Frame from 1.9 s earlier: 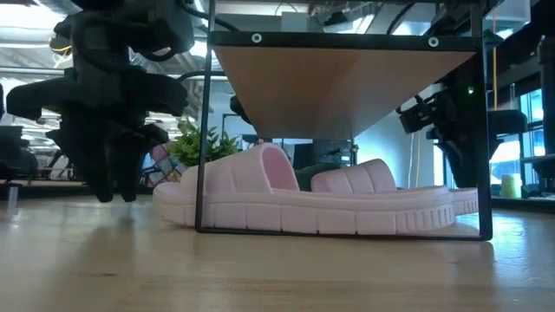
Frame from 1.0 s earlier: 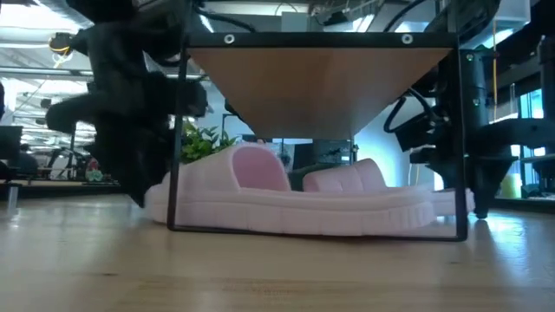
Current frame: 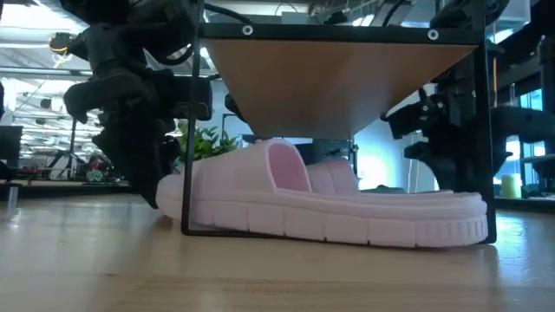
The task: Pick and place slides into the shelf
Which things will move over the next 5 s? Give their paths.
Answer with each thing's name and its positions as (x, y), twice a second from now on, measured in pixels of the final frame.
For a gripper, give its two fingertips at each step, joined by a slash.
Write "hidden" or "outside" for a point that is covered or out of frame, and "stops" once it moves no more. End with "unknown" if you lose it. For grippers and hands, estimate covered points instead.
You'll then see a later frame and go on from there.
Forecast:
pink slide sandal: (347, 192) (343, 179) (343, 178) (343, 178) (342, 180) (336, 191) stops
robot's left gripper: (171, 211)/(161, 209) (166, 212)/(156, 208) (162, 213)/(153, 208) (161, 213)/(152, 207) (161, 213)/(152, 208) (161, 213)/(152, 208) (147, 216)/(133, 208) (147, 213)/(131, 203) (151, 214)/(135, 208) (161, 212)/(149, 209) (161, 212)/(149, 209)
robot's right gripper: (467, 219)/(452, 217) (438, 162)/(428, 166) (434, 159)/(426, 164) (435, 160)/(426, 164) (435, 160)/(427, 164) (443, 160)/(434, 165) (515, 106)/(504, 121) (495, 88)/(486, 109) outside outside outside/(553, 213)

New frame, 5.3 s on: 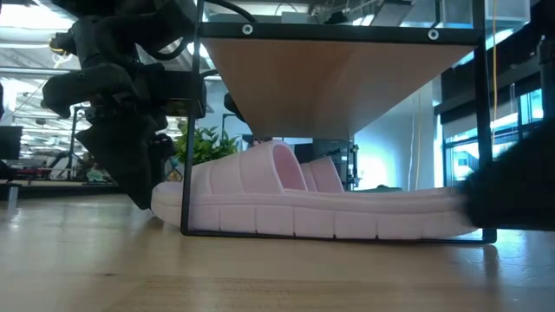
pink slide sandal: (314, 200) (307, 199) (307, 200) (309, 200) (316, 200) (319, 200) (319, 200) (321, 200) (328, 200) (338, 200) (345, 199)
pink slide sandal: (336, 191) (336, 191) (337, 191) (338, 191) (344, 191) (345, 191) (345, 191) (346, 191) (349, 191) (352, 191) (355, 192)
robot's left gripper: (162, 212)/(149, 209) (153, 214)/(140, 211) (155, 214)/(147, 209) (149, 208)/(137, 195) (168, 201)/(160, 187) (160, 205)/(151, 193) (155, 212)/(148, 204) (164, 210)/(160, 204) (173, 206)/(172, 196) (184, 199)/(183, 187) (161, 210)/(158, 199)
robot's right gripper: (460, 210)/(462, 228) (392, 235)/(404, 239) (397, 233)/(399, 232) (386, 233)/(386, 233) (386, 233)/(387, 233) (457, 221)/(458, 220) outside (547, 166)/(548, 165) (487, 164)/(488, 164) (477, 154)/(478, 154) outside

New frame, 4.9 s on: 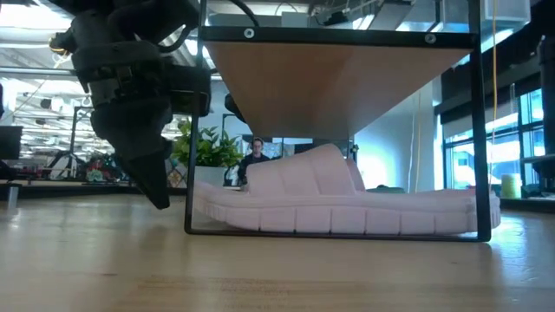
robot's left gripper: (166, 207)/(164, 196) (149, 214)/(143, 203) (146, 215)/(141, 205) (147, 215)/(141, 205) (146, 215)/(140, 206) (145, 216)/(138, 207) (121, 218)/(111, 210) (167, 125)/(160, 104) (216, 29)/(217, 13) (183, 36)/(187, 23) (158, 60)/(159, 46)
robot's right gripper: outside outside (515, 161)/(516, 162) (477, 185)/(479, 186) (459, 208)/(460, 208) (441, 211)/(442, 212) (442, 199)/(443, 199) (436, 131)/(437, 132) (385, 54)/(385, 54) (398, 60)/(398, 61) (416, 65)/(416, 66)

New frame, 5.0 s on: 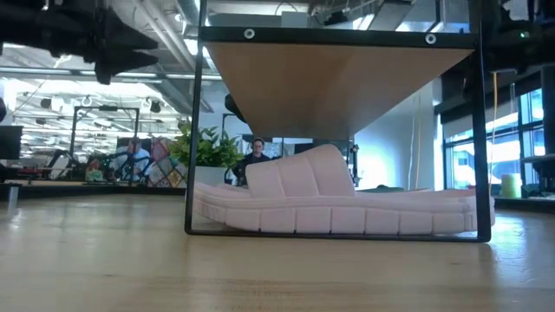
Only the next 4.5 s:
robot's left gripper: (158, 60)/(159, 46) (151, 87)/(154, 77) (151, 98)/(155, 89) stops
robot's right gripper: (416, 65)/(416, 66) (425, 77)/(425, 78) (426, 92)/(426, 93) (426, 108)/(426, 108) stops

